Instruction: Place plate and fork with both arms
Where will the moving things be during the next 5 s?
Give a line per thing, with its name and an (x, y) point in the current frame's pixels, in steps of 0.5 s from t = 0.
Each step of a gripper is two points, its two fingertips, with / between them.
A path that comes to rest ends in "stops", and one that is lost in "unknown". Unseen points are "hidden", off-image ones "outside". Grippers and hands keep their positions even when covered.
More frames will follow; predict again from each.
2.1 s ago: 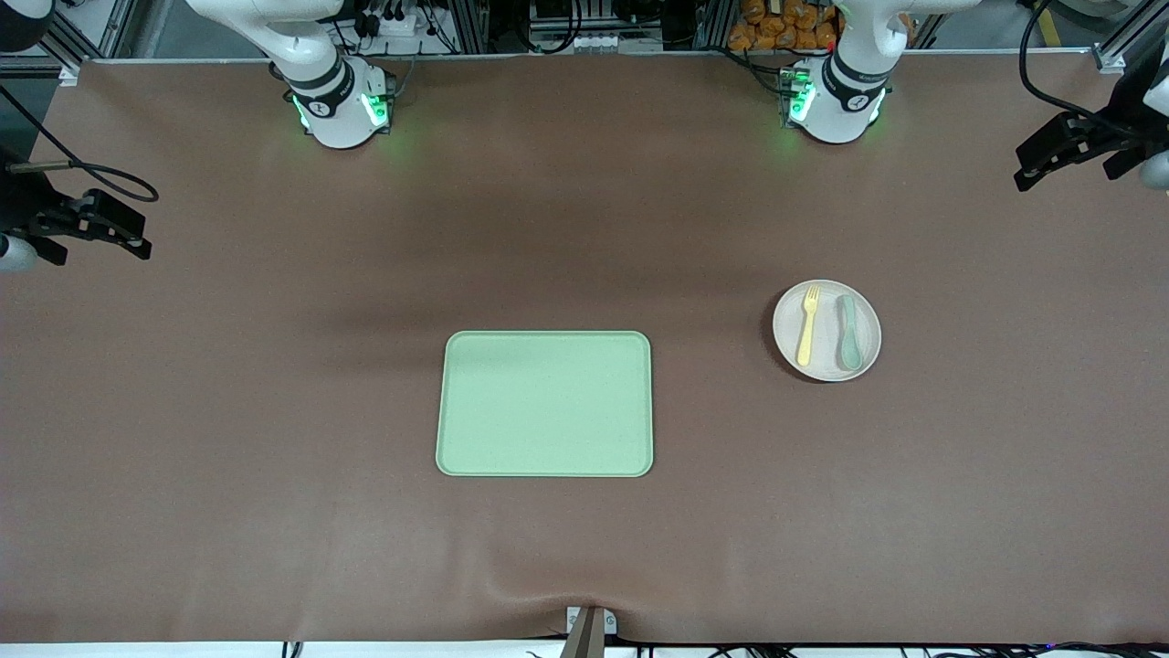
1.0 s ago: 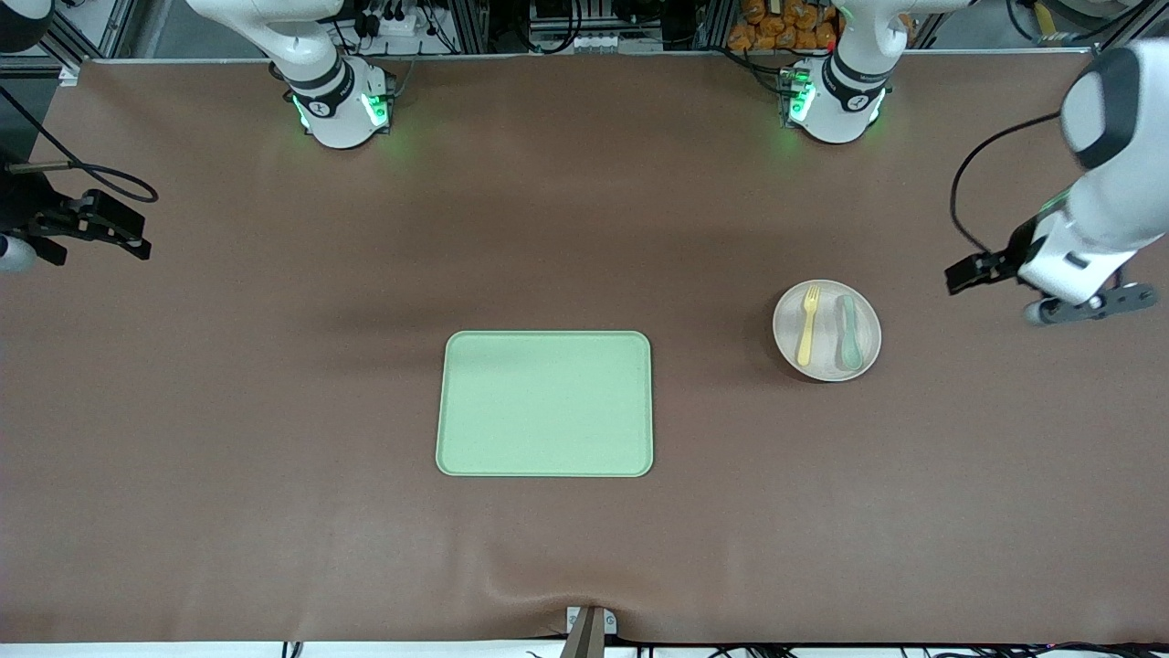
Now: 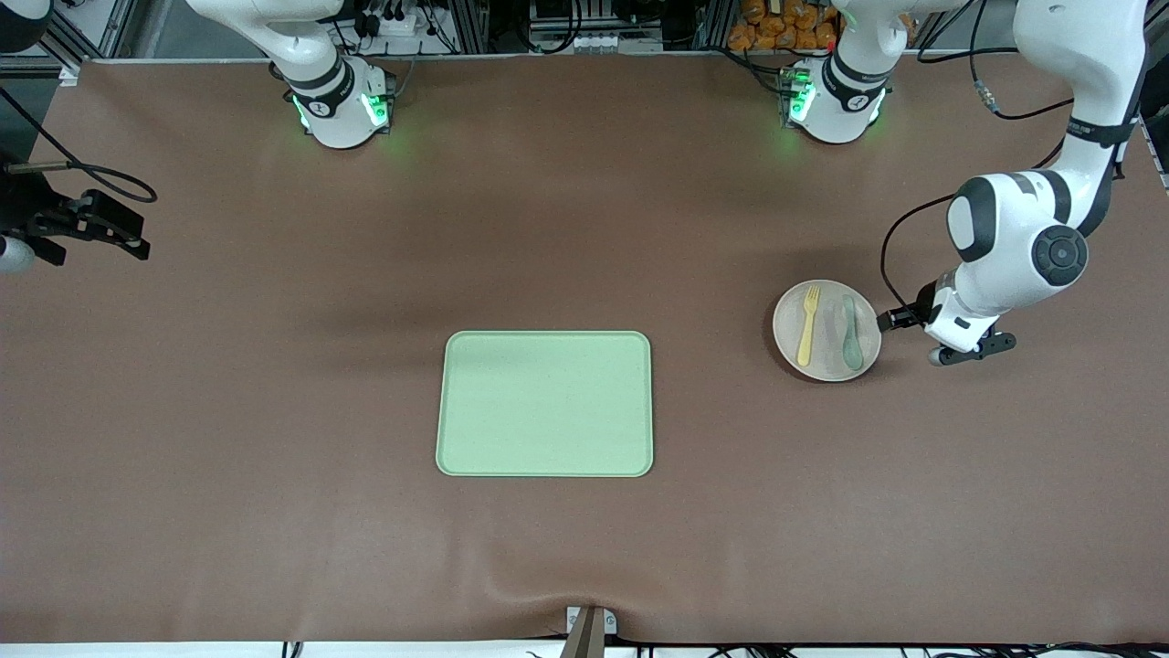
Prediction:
round beige plate: (826, 331) (826, 331) (826, 331) (824, 332) (808, 338) (771, 349) (686, 371) (602, 390) (577, 412) stops
yellow fork: (807, 325) (807, 325) (807, 325) (807, 328) (792, 334) (755, 343) (671, 366) (587, 386) (563, 406) stops
pale green spoon: (849, 333) (849, 333) (849, 333) (848, 334) (833, 340) (799, 350) (717, 371) (631, 390) (604, 408) stops
robot's left gripper: (882, 328)/(912, 320) (876, 330)/(902, 323) (865, 328)/(887, 324) (873, 326)/(876, 325) (858, 333)/(860, 333) (827, 344)/(829, 344) (739, 361)/(741, 361) (653, 379)/(655, 378) (626, 396)/(628, 395) (623, 399)/(625, 398) (617, 404)/(628, 401)

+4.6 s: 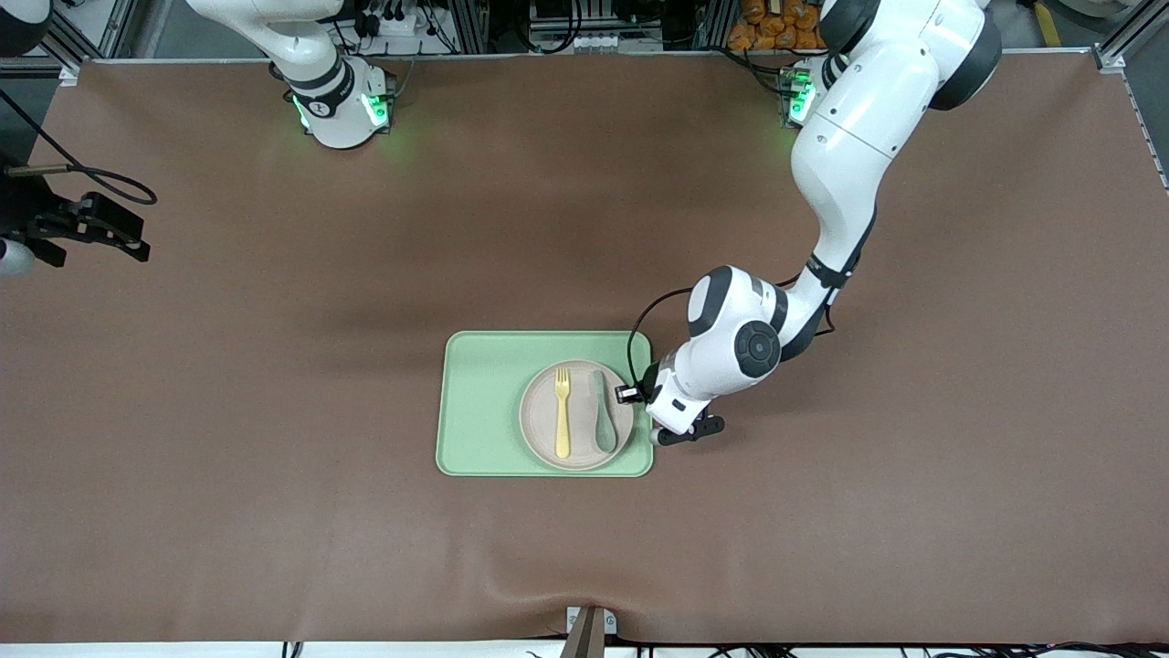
robot's left gripper: (623, 399)/(625, 398) (614, 407)/(629, 402) (655, 401)/(703, 389) (819, 348)/(869, 328) (996, 285)/(1056, 268) (1028, 248)/(1101, 237) (1042, 246)/(1116, 238) stops
robot's right gripper: (67, 259)/(144, 254) (68, 260)/(145, 255) (96, 271)/(171, 264) (134, 281)/(206, 271) (235, 326)/(301, 312) (357, 382)/(419, 373) (454, 406)/(510, 403) (511, 417)/(559, 417) (528, 418)/(565, 418) (537, 421)/(567, 420) (543, 419)/(569, 419)

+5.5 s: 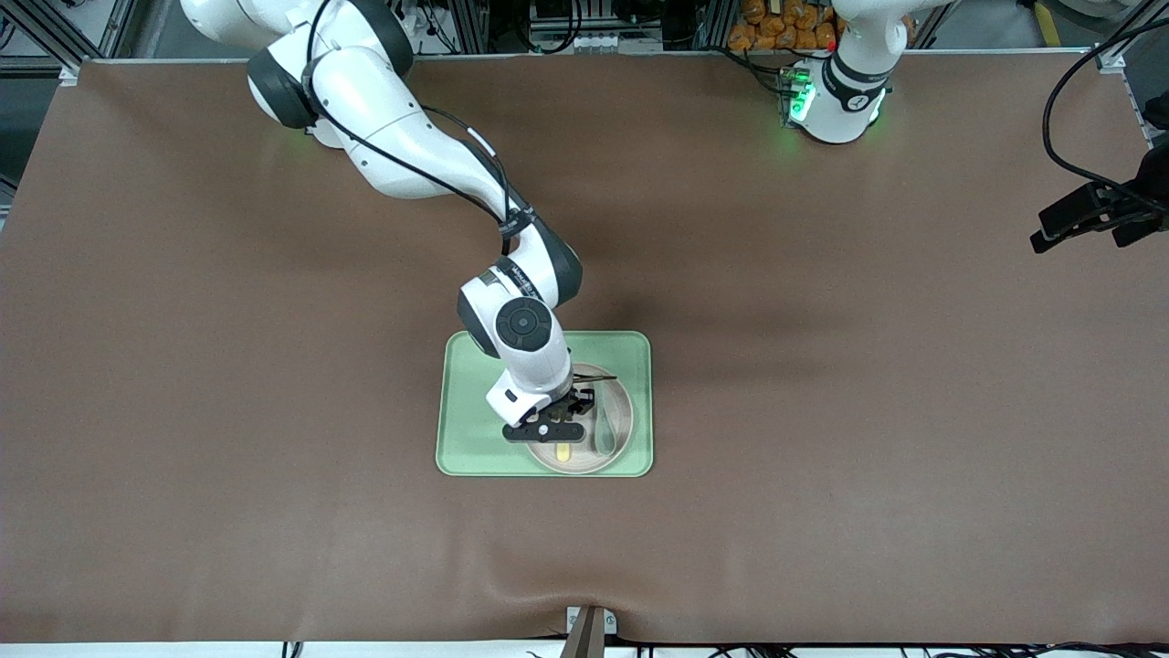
yellow fork: (563, 415) (561, 415) (558, 420) (516, 438) (487, 430) (486, 416) stops
robot's left gripper: (1037, 246)/(1113, 240) (1037, 246)/(1113, 240) (1037, 246)/(1113, 240) (1036, 246)/(1112, 240) (1036, 246)/(1111, 240) (1037, 246)/(1112, 240) (1037, 246)/(1112, 240) (1036, 245)/(1111, 239) (1035, 245)/(1110, 238) (1039, 242)/(1114, 236) (1029, 210)/(1107, 204)
robot's right gripper: (548, 417)/(568, 416) (554, 417)/(562, 417) (557, 420)/(565, 420) (514, 441)/(522, 441) (481, 432)/(488, 431) (480, 414)/(488, 413) (477, 410)/(492, 409) (437, 413)/(487, 410) (391, 427)/(444, 428) (321, 394)/(383, 393) (222, 325)/(295, 328)

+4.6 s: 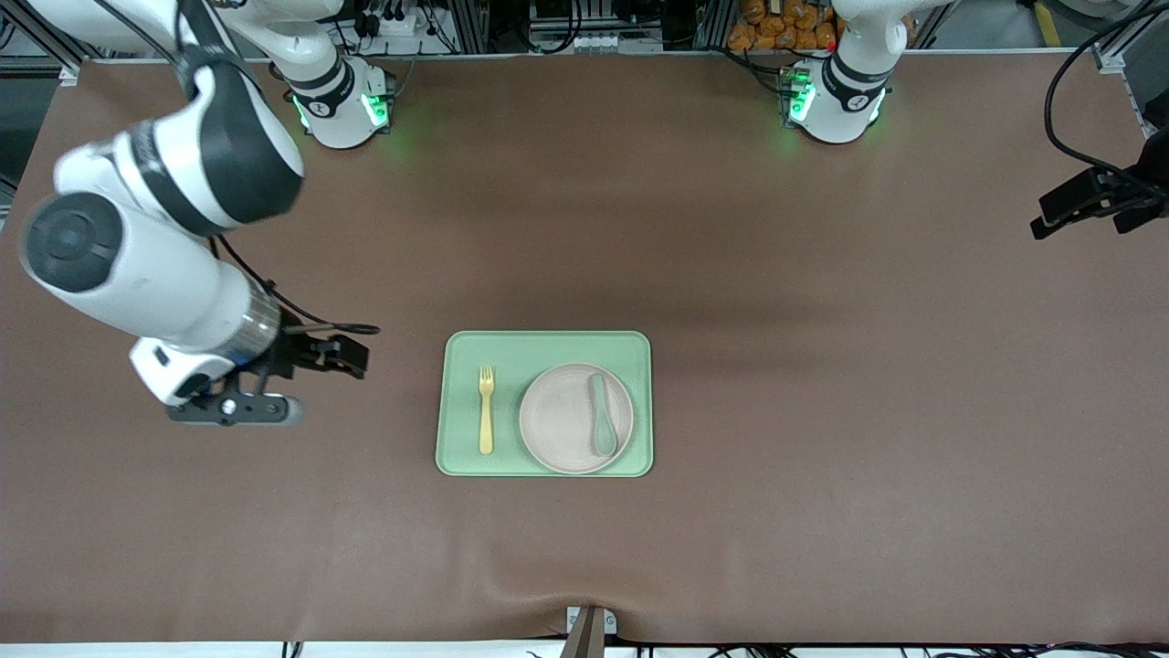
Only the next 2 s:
robot's left gripper: (1037, 234)/(1113, 228) (1022, 202)/(1102, 198) (1018, 198)/(1099, 193) (1017, 200)/(1098, 196) (1000, 199)/(1083, 198)
robot's right gripper: (296, 373)/(361, 373) (186, 295)/(262, 301) (123, 256)/(200, 259) (106, 227)/(181, 231) (89, 241)/(165, 243)

